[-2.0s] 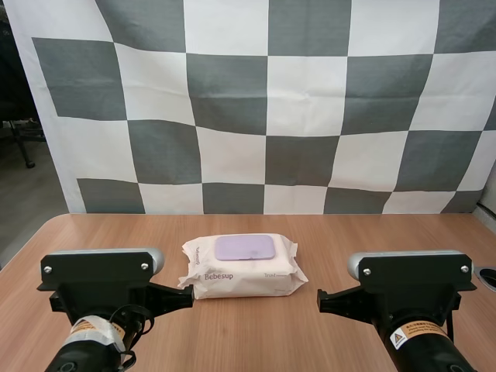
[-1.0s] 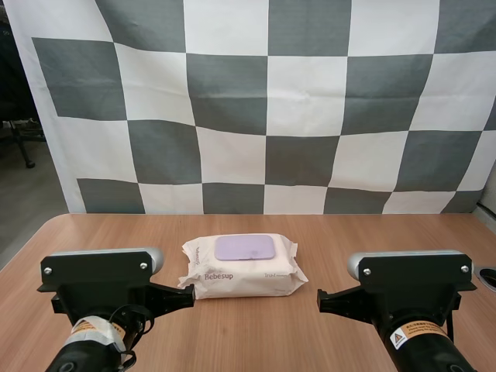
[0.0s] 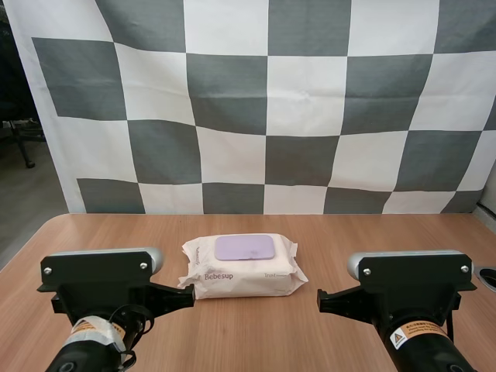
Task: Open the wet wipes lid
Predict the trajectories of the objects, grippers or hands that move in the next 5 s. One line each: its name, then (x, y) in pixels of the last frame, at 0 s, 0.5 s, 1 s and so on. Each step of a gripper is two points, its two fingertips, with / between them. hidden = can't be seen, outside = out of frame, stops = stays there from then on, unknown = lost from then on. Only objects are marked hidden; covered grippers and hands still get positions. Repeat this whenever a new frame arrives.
robot's left gripper: (147, 265)/(147, 265) (137, 217)/(137, 217) (108, 162)/(108, 162) (51, 117)/(51, 117) outside outside (27, 102)/(27, 102) (16, 96)/(16, 96) outside outside (71, 242)/(71, 242)
robot's right gripper: (367, 265)/(367, 265) (358, 259)/(358, 259) (368, 240)/(368, 240) (414, 187)/(414, 187) outside outside (493, 127)/(493, 127) (493, 127)/(493, 127) (434, 68)/(434, 68) (407, 51)/(407, 51) (356, 192)/(356, 192)

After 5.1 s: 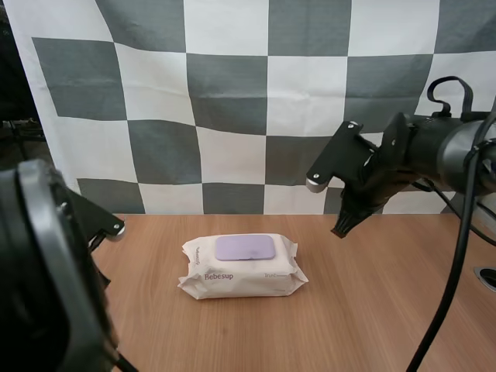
pale pink wet wipes pack: (243, 267) (243, 267) (243, 267) (243, 267) (243, 267) (243, 267) (243, 267) (250, 270) (255, 268) stops
robot's left gripper: (65, 269)/(65, 269) (101, 280)/(101, 280) (194, 249)/(206, 263) (193, 244)/(209, 255) (192, 251)/(208, 266) (191, 260)/(211, 278) (194, 267)/(213, 280) (217, 283)/(217, 283) (224, 276)/(224, 276) stops
robot's right gripper: (349, 207)/(349, 207) (330, 215)/(330, 215) (333, 216)/(333, 216) (334, 217)/(334, 217) (334, 217)/(334, 217) (333, 219)/(333, 219) (333, 221)/(333, 221) (331, 235)/(331, 235) (299, 231)/(299, 231) (271, 248)/(271, 248) (269, 249)/(271, 240)

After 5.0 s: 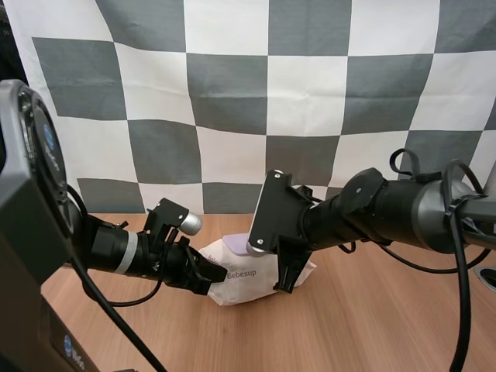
robot's right gripper: (269, 249)/(271, 240) (270, 265)/(273, 253) (271, 259)/(276, 246) (266, 257)/(271, 243) (267, 261)/(272, 250) (269, 255)/(269, 254) (260, 238)/(261, 237) (247, 230)/(248, 229) (238, 206)/(238, 206) (239, 211)/(239, 211) (246, 194)/(246, 194)

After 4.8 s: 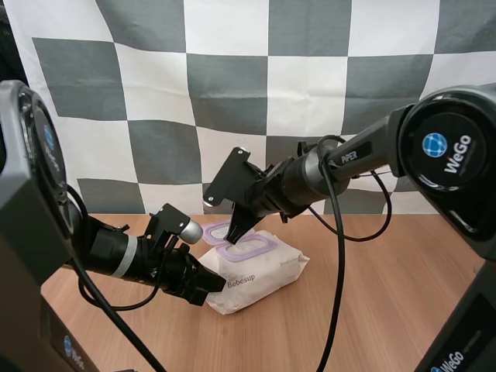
robot's left gripper: (222, 285)/(222, 285) (195, 247)/(218, 264) (147, 100)/(189, 119) (173, 53)/(239, 74) (206, 144)/(257, 179) (197, 187)/(242, 215) (204, 195)/(249, 228) (186, 247)/(223, 275) (150, 236)/(191, 256) (138, 261)/(178, 279) (123, 260)/(166, 271)
robot's right gripper: (243, 207)/(243, 207) (256, 188)/(279, 170) (329, 104)/(377, 87) (465, 19)/outside (448, 134)/(452, 135) (370, 179)/(371, 179) stops

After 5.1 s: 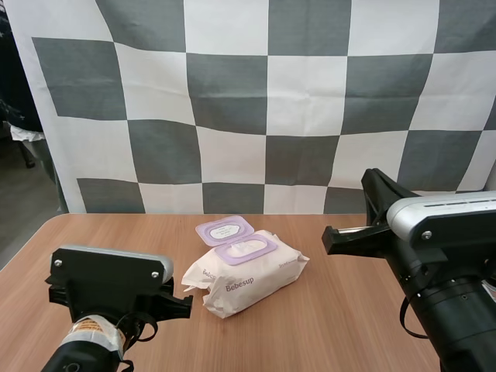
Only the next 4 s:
robot's left gripper: (123, 263)/(167, 268) (122, 265)/(166, 264) (109, 268)/(155, 263) (109, 268)/(155, 263) (109, 267)/(155, 263) (109, 267)/(155, 263) (114, 267)/(150, 263) (132, 265)/(132, 265) (132, 266)/(132, 266)
robot's right gripper: (369, 179)/(369, 179) (389, 212)/(389, 212) (386, 201)/(386, 201) (333, 235)/(333, 235) (349, 261)/(349, 261) (353, 265)/(353, 265) (353, 265)/(353, 265) (353, 265)/(353, 265) (358, 267)/(358, 267)

